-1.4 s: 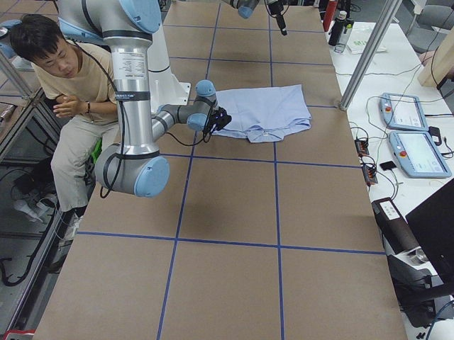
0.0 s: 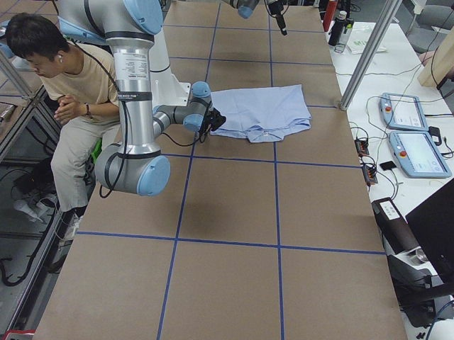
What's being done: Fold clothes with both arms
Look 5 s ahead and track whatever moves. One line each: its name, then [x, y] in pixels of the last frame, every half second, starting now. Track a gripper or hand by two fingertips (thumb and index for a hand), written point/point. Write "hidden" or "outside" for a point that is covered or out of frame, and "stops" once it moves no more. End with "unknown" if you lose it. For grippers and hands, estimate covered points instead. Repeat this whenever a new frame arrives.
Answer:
human hand on the left: [64, 97]/[57, 103] [64, 98]/[58, 104] [65, 98]/[59, 104] [65, 97]/[59, 103] [64, 95]/[58, 102] [62, 94]/[56, 101] [60, 96]/[53, 102] [59, 97]/[52, 103] [60, 97]/[55, 104] [62, 98]/[58, 105] [65, 105]/[64, 115]
human hand on the right: [65, 100]/[56, 110] [63, 100]/[54, 110] [62, 100]/[53, 109] [63, 100]/[52, 109] [64, 101]/[52, 111] [67, 103]/[55, 111] [69, 106]/[58, 111] [70, 108]/[61, 112] [71, 108]/[61, 113] [72, 108]/[62, 114] [76, 111]/[68, 120]
robot's left gripper: [284, 35]/[285, 36] [284, 35]/[285, 36] [283, 35]/[285, 36] [283, 35]/[284, 36] [283, 35]/[284, 36] [283, 35]/[285, 36] [283, 34]/[285, 36] [282, 34]/[284, 35] [282, 34]/[283, 35] [281, 33]/[283, 34] [269, 49]/[272, 49]
robot's right gripper: [215, 127]/[206, 135] [213, 128]/[209, 131] [213, 129]/[213, 129] [221, 127]/[214, 132] [221, 126]/[211, 134] [219, 127]/[209, 135] [217, 129]/[208, 136] [216, 129]/[209, 134] [214, 130]/[214, 130] [216, 126]/[215, 126] [210, 123]/[210, 123]

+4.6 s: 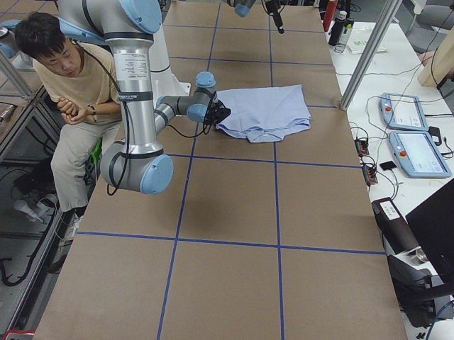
light blue shirt: [263, 113] [259, 114] [255, 115] stops
human hand on the left: [62, 98]/[59, 106] [65, 107]/[64, 116] [69, 115]/[69, 126] [70, 118]/[68, 128] [67, 108]/[64, 116] [64, 97]/[59, 103] [61, 95]/[52, 101] [57, 94]/[46, 99] [58, 94]/[47, 99] [60, 96]/[53, 103] [62, 98]/[56, 105]
human hand on the right: [72, 108]/[62, 114] [76, 112]/[68, 121] [80, 115]/[74, 127] [77, 116]/[70, 127] [72, 107]/[64, 117] [67, 98]/[59, 108] [65, 97]/[54, 107] [62, 97]/[49, 107] [62, 96]/[48, 107] [62, 97]/[49, 108] [64, 98]/[51, 110]
robot's left gripper: [281, 34]/[282, 35] [266, 52]/[269, 52] [240, 72]/[244, 72] [214, 78]/[218, 79] [205, 80]/[210, 82] [202, 83]/[206, 86] [202, 87]/[206, 90] [202, 90]/[206, 93] stops
robot's right gripper: [215, 125]/[215, 125] [210, 123]/[209, 123] [204, 122]/[203, 122] stops

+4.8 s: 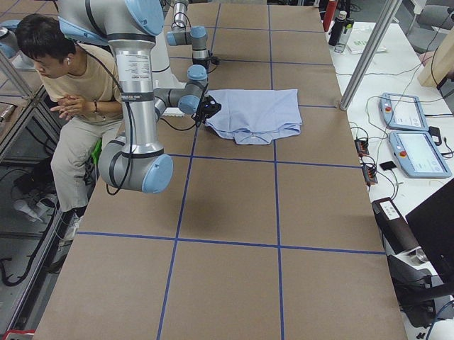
light blue shirt: [253, 115] [254, 114] [256, 113] [258, 113] [262, 112] [267, 111] [271, 112] stops
human hand on the left: [62, 97]/[57, 105] [62, 99]/[55, 107] [63, 99]/[56, 107] [64, 99]/[58, 107] [67, 100]/[63, 110] [66, 99]/[63, 110] [61, 98]/[58, 108] [54, 94]/[51, 100] [46, 84]/[39, 83] [52, 90]/[45, 92] [58, 95]/[52, 101]
human hand on the right: [63, 97]/[50, 109] [65, 99]/[53, 112] [67, 99]/[55, 113] [68, 100]/[56, 113] [71, 101]/[62, 113] [73, 104]/[66, 116] [75, 109]/[68, 119] [76, 111]/[69, 121] [75, 111]/[66, 120] [72, 107]/[62, 116] [68, 103]/[59, 113]
robot's left gripper: [203, 93]/[204, 94] [203, 91]/[203, 91] [203, 77]/[203, 77] [224, 70]/[224, 70] [245, 73]/[245, 73] [262, 71]/[262, 71] [274, 73]/[274, 73] [282, 78]/[282, 78] [285, 82]/[285, 82] [287, 83]/[287, 83] [288, 71]/[294, 71]
robot's right gripper: [205, 123]/[204, 123] [205, 121]/[205, 121] [205, 112]/[205, 112] [225, 104]/[225, 104] [251, 106]/[250, 106] [268, 110]/[268, 110] [283, 114]/[283, 114] [290, 121]/[290, 121] [293, 122]/[292, 122] [293, 121]/[293, 122] [306, 113]/[298, 122]

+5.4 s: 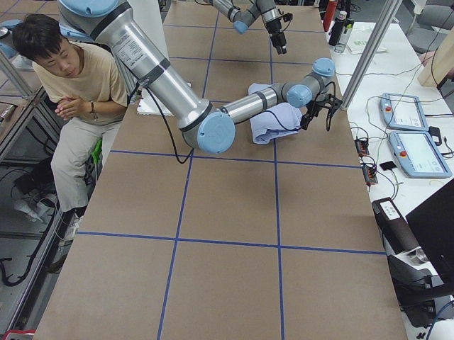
human hand on the left: [63, 99]/[57, 108] [68, 106]/[61, 119] [72, 113]/[65, 128] outside outside outside outside outside outside outside outside
human hand on the right: [65, 100]/[56, 110] [70, 108]/[62, 121] [74, 115]/[67, 131] outside outside outside outside [87, 111]/[79, 121] stops
robot's left gripper: [281, 56]/[285, 56] [265, 36]/[263, 39] [261, 18]/[256, 24] [257, 9]/[250, 15] [257, 6]/[251, 12] stops
robot's right gripper: [314, 116]/[304, 128] [311, 148]/[304, 164] [291, 183]/[289, 202] [276, 203]/[276, 225] [262, 200]/[263, 222] [258, 189]/[258, 211] [259, 189]/[259, 211] [260, 186]/[260, 208] stops

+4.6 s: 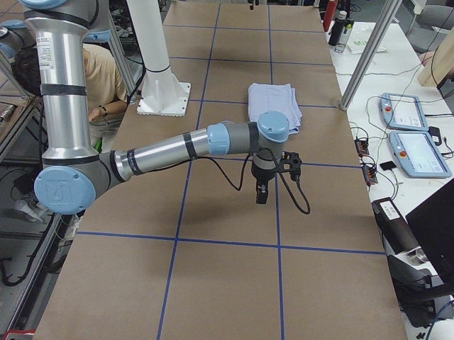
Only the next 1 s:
robot's right gripper: [259, 180]/[259, 202] [258, 184]/[258, 207] [256, 189]/[256, 211]

